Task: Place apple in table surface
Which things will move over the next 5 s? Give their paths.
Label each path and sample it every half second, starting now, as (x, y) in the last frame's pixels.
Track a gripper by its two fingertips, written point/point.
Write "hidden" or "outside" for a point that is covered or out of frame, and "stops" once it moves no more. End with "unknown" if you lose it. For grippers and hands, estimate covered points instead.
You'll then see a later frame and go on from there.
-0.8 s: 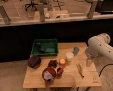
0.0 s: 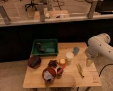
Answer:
robot's right gripper: (87, 66)/(84, 54) (87, 66)/(84, 54) (87, 66)/(84, 54) (87, 66)/(84, 54) (80, 65)/(75, 52) (68, 65)/(61, 54) (67, 65)/(60, 54) (67, 65)/(58, 56) (68, 64)/(58, 57) (68, 63)/(58, 56) (68, 63)/(59, 55)

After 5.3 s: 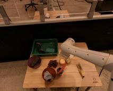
yellow-red apple: (62, 62) (62, 62) (62, 62) (62, 62) (63, 59) (64, 57) (65, 52) (62, 54) (62, 58) (62, 61) (62, 62)
robot's right gripper: (67, 63)/(58, 56) (67, 64)/(58, 57) (66, 66)/(58, 59) (65, 67)/(58, 60) (64, 65)/(61, 63) (64, 60)/(61, 58) (64, 54)/(62, 51) (62, 55)/(60, 52) (61, 60)/(59, 58) (62, 63)/(59, 61) (65, 68)/(58, 62)

